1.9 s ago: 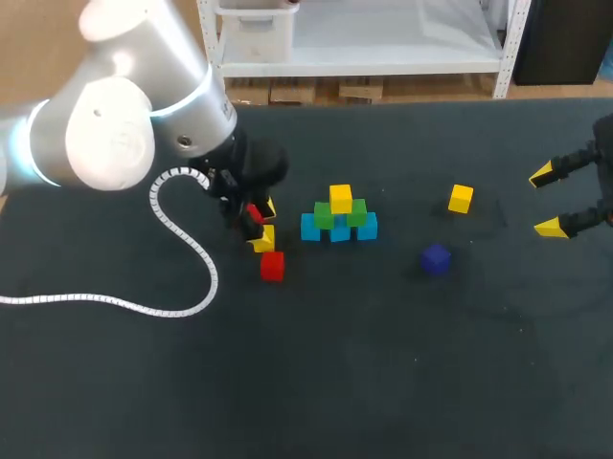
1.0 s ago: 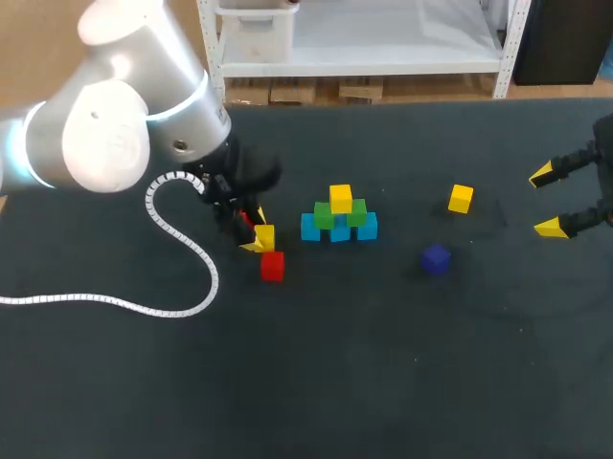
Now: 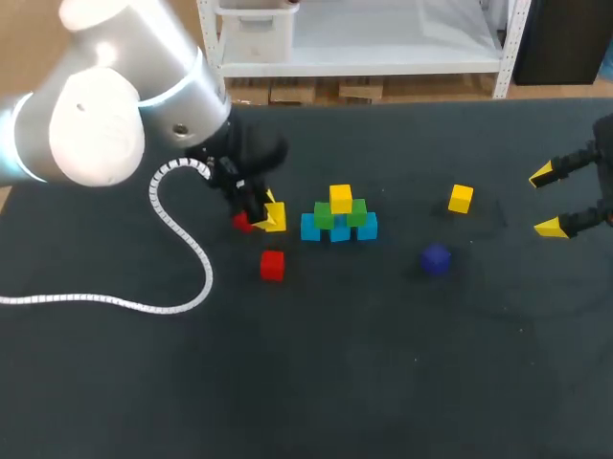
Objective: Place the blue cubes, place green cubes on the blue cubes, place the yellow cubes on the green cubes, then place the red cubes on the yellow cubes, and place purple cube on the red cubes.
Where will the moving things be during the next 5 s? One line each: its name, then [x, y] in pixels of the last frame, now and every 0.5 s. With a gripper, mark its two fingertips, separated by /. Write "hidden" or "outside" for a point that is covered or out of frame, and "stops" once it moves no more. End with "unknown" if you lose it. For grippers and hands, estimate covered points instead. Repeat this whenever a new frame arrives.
yellow cube: [275, 217] [285, 202] [298, 193] [310, 195] [316, 196] stops
robot's left gripper: [270, 209]/[270, 224] [277, 192]/[277, 207] [292, 184]/[292, 199] [308, 187]/[308, 201] [312, 188]/[311, 202] stops

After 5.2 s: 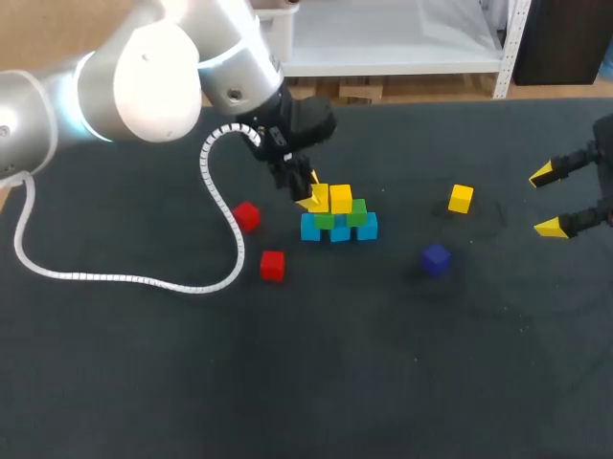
robot's left gripper: [314, 190]/[313, 203] [314, 189]/[313, 203] [316, 190]/[315, 203] [317, 189]/[316, 207] [318, 188]/[317, 208] [319, 188]/[318, 208] [321, 187]/[320, 206] [322, 186]/[321, 206] [323, 184]/[322, 206] [314, 176]/[312, 215] [268, 190]/[265, 229]

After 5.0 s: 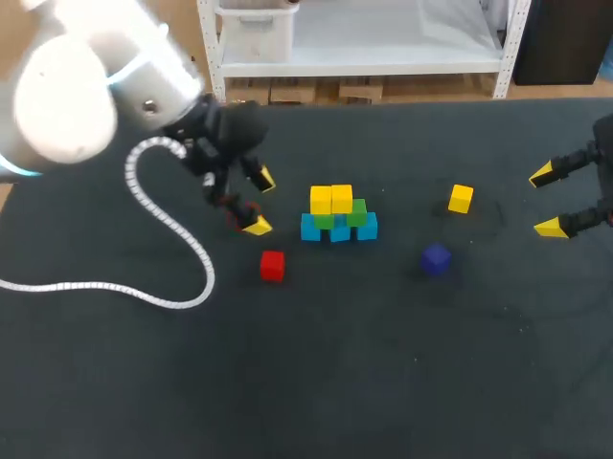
yellow cube: [461, 199] [461, 199] [461, 199] [461, 199] [461, 199] [461, 199] [461, 199] [461, 199] [460, 198] [460, 196] [463, 184]
robot's left gripper: [268, 190]/[265, 229] [242, 202]/[233, 244] [231, 201]/[220, 245] [222, 200]/[210, 245] stops
robot's right gripper: [538, 228]/[534, 184] [538, 228]/[534, 184] [538, 228]/[534, 184] [538, 228]/[534, 184] [533, 207]/[539, 162] [501, 210]/[514, 170] [475, 209]/[492, 170] [467, 214]/[484, 176] [464, 210]/[478, 179] [463, 204]/[468, 191] [462, 200]/[465, 187]

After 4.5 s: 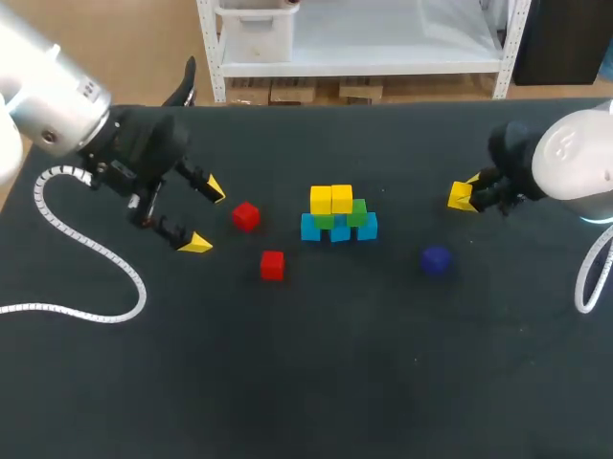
yellow cube: [460, 196] [463, 184] [457, 179] [437, 185] [414, 188] [394, 188] [377, 190] [369, 194] [367, 195] stops
robot's right gripper: [463, 204]/[468, 191] [462, 200]/[465, 187] [464, 188]/[462, 173] [444, 188]/[441, 173] [419, 197]/[418, 182] [399, 196]/[398, 180] [382, 198]/[381, 182] [373, 201]/[372, 185] [372, 204]/[371, 188] stops

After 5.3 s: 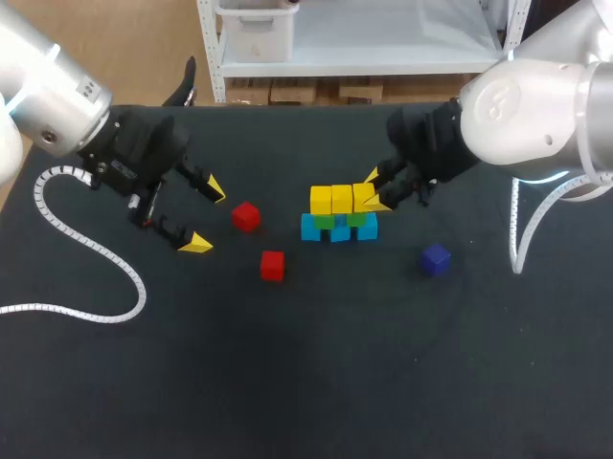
robot's right gripper: [369, 205]/[368, 190] [368, 205]/[367, 190] [367, 206]/[366, 190] [367, 208]/[366, 188] [375, 205]/[373, 162] [394, 199]/[393, 179] [385, 197]/[385, 197] [380, 198]/[380, 198] [378, 199]/[378, 198] [381, 198]/[381, 197] [412, 198]/[409, 175]

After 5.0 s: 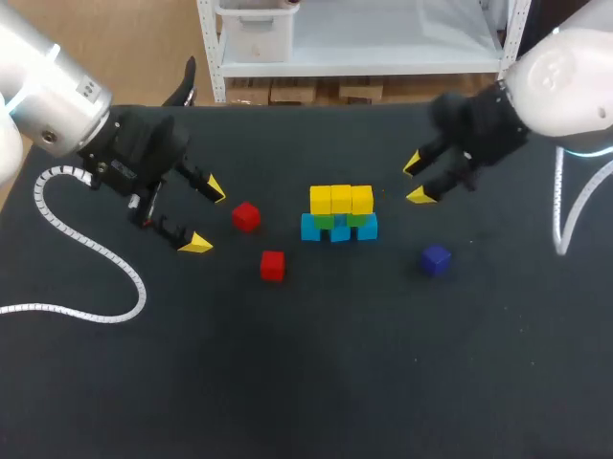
red cube: [246, 217] [246, 217] [246, 217] [246, 217] [246, 217] [246, 217] [246, 217] [247, 216] [247, 193] [263, 175] [292, 171]
robot's left gripper: [220, 200]/[208, 246] [220, 200]/[208, 246] [220, 200]/[208, 246] [220, 200]/[199, 248] [244, 181]/[211, 222] [265, 178]/[232, 213] [265, 195]/[229, 224] [257, 205]/[240, 219] [252, 187]/[243, 198] [257, 152]/[254, 165] [292, 158]/[291, 174]
robot's right gripper: [412, 198]/[409, 175] [451, 208]/[443, 166] [489, 206]/[475, 164] stops

